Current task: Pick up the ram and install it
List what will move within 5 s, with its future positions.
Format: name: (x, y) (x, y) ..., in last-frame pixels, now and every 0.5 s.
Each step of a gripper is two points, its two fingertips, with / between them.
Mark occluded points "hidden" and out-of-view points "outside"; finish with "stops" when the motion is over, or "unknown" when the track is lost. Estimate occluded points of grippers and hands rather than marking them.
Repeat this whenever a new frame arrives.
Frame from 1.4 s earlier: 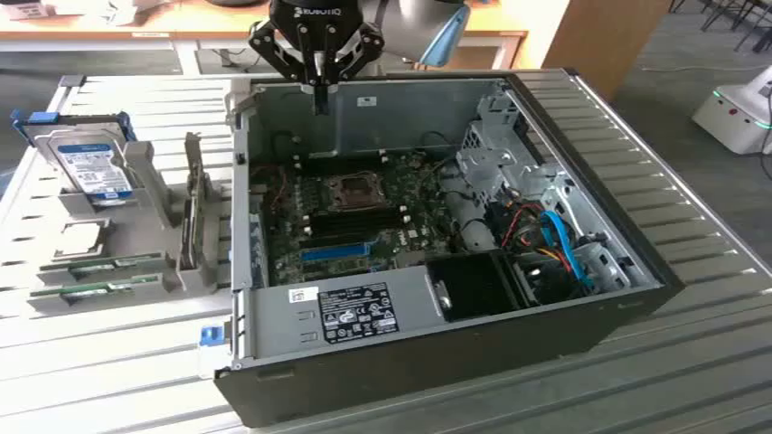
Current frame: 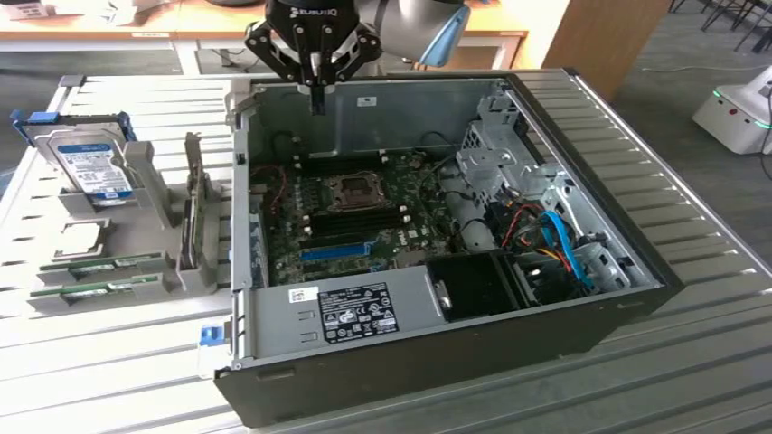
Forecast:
robot gripper: (315, 115)/(322, 115) (308, 115)/(315, 115) (301, 116)/(308, 116) (293, 116)/(300, 116) (284, 117)/(292, 117) (277, 118)/(284, 118) (270, 119)/(277, 119) (263, 120)/(270, 120) (256, 121)/(263, 121) (250, 121)/(257, 121) (244, 122)/(251, 122)

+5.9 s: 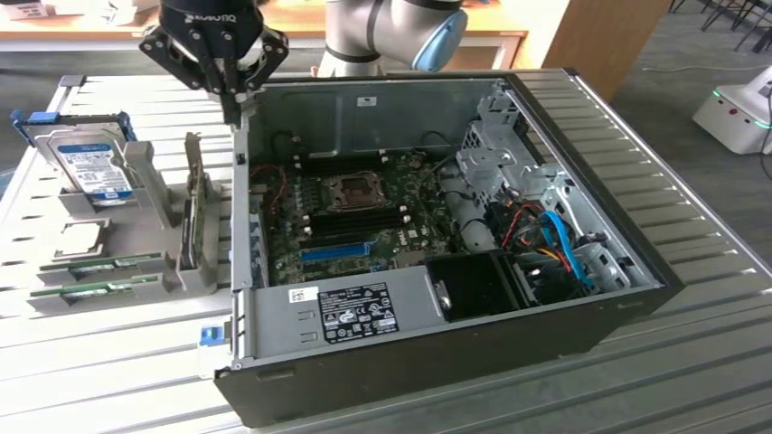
robot gripper: (228, 123)/(236, 123) (219, 123)/(227, 123) (210, 124)/(218, 124) (201, 124)/(210, 124) (193, 125)/(202, 125) (184, 125)/(194, 125) (175, 126)/(185, 126) (166, 127)/(176, 127) (157, 127)/(166, 127) (147, 128)/(157, 128) (137, 129)/(147, 129)

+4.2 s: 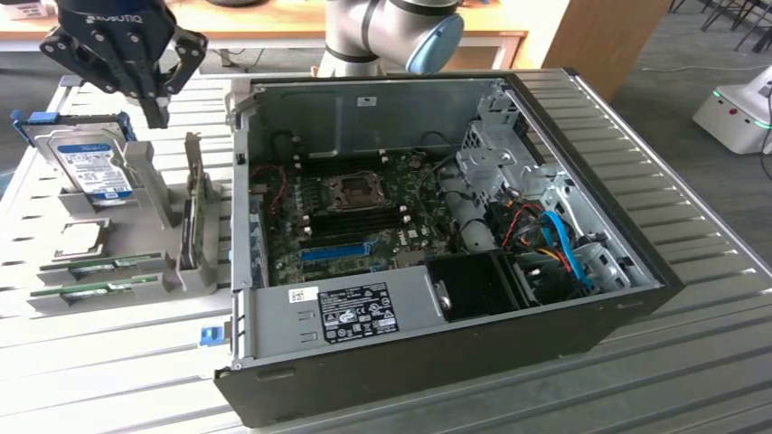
robot gripper: (153, 128)/(163, 128) (143, 128)/(153, 128) (133, 129)/(143, 129) (124, 130)/(133, 130) (114, 130)/(124, 130) (104, 131)/(114, 131) (94, 132)/(105, 132) (85, 133)/(96, 133) (76, 134)/(87, 133) (68, 135)/(79, 134) (59, 135)/(70, 134)

